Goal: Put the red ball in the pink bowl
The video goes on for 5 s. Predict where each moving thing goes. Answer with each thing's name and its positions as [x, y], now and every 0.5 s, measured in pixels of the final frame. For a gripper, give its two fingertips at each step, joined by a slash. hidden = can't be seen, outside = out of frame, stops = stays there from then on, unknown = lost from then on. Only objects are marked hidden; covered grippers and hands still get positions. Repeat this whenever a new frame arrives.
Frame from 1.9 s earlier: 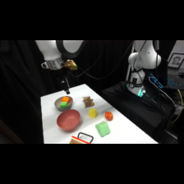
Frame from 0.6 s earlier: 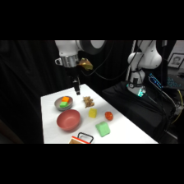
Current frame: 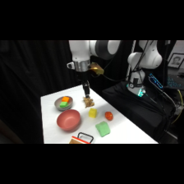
red ball: [109, 116] [109, 116] [109, 116] [109, 116] [109, 116] [109, 116] [109, 116] [109, 115] [109, 112] [108, 106] [106, 101]
gripper: [85, 90]/[87, 97] [93, 94]/[96, 101] [100, 96]/[104, 104] [104, 100]/[108, 107] [106, 104]/[111, 112] [108, 109]/[114, 117] [105, 111]/[111, 120] [106, 115]/[110, 121] [108, 114]/[108, 115] [107, 108]/[108, 109] [105, 104]/[105, 104]

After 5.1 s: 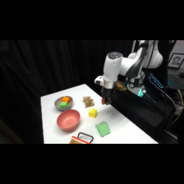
red ball: [105, 101] [99, 99] [89, 99] [79, 101] [71, 103] [69, 106] [70, 110] [71, 114] [72, 120] [72, 121] [72, 122]
gripper: [104, 103]/[105, 104] [98, 101]/[98, 102] [89, 101]/[89, 102] [77, 103]/[78, 104] [70, 105]/[70, 107] [68, 109]/[68, 110] [70, 112]/[70, 113] [71, 116]/[71, 117] [70, 113]/[69, 119] [68, 108]/[67, 118] [68, 99]/[66, 109]

